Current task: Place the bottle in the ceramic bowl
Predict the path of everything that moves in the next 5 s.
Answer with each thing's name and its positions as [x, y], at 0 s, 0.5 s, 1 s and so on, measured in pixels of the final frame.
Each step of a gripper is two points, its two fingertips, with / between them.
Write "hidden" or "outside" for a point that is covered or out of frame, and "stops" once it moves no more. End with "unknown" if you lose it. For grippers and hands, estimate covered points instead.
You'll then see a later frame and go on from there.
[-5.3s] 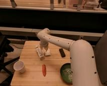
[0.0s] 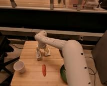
clear plastic bottle with white label: [39, 53] [39, 53] [39, 53] [39, 53] [39, 53] [39, 53] [39, 54] [41, 55] stops
robot's right gripper: [48, 53]/[39, 51] [48, 53]/[39, 51] [48, 53]/[39, 51] [48, 53]/[39, 51] [48, 53]/[39, 51] [48, 53]/[39, 51] [48, 53]/[39, 50] [47, 51]/[38, 48] [47, 51]/[37, 48] [46, 53]/[37, 50] [47, 53]/[38, 50]

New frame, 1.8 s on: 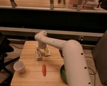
clear plastic bottle with white label: [39, 53] [39, 53] [39, 54] [40, 54] [42, 55] stops
robot's right gripper: [48, 53]/[39, 51] [48, 53]/[39, 51] [48, 53]/[39, 50] [48, 53]/[38, 50] [46, 50]/[36, 47] [47, 53]/[37, 50] [47, 53]/[38, 50] [47, 53]/[38, 50] [48, 54]/[39, 51] [48, 54]/[39, 51] [48, 54]/[39, 51]

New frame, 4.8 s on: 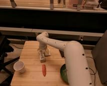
clear plastic bottle with white label: [42, 55] [42, 55] [42, 56] [43, 56] [43, 56] [45, 56] [46, 56] [48, 56] [50, 56] [52, 56] [55, 56]
white rectangular sponge: [47, 52] [47, 52] [47, 52] [48, 52] [48, 52] [50, 53] stops
robot's right gripper: [48, 54]/[39, 51] [48, 55]/[40, 52] [46, 54]/[42, 53] [45, 54]/[44, 53] [45, 54]/[44, 53] [47, 53]/[46, 52] [49, 53]/[48, 52] [51, 53]/[50, 52] [52, 53]/[51, 52] [55, 53]/[54, 53] [57, 54]/[56, 53]

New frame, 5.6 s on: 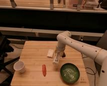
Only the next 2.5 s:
clear plastic bottle with white label: [57, 57] [61, 62] [65, 64] [66, 66] [68, 67] [69, 67]
robot's right gripper: [59, 55]/[58, 54] [63, 57]/[62, 57] [66, 60]/[65, 59] [68, 61]/[67, 61] [70, 63]/[69, 62] [73, 64]/[67, 61]

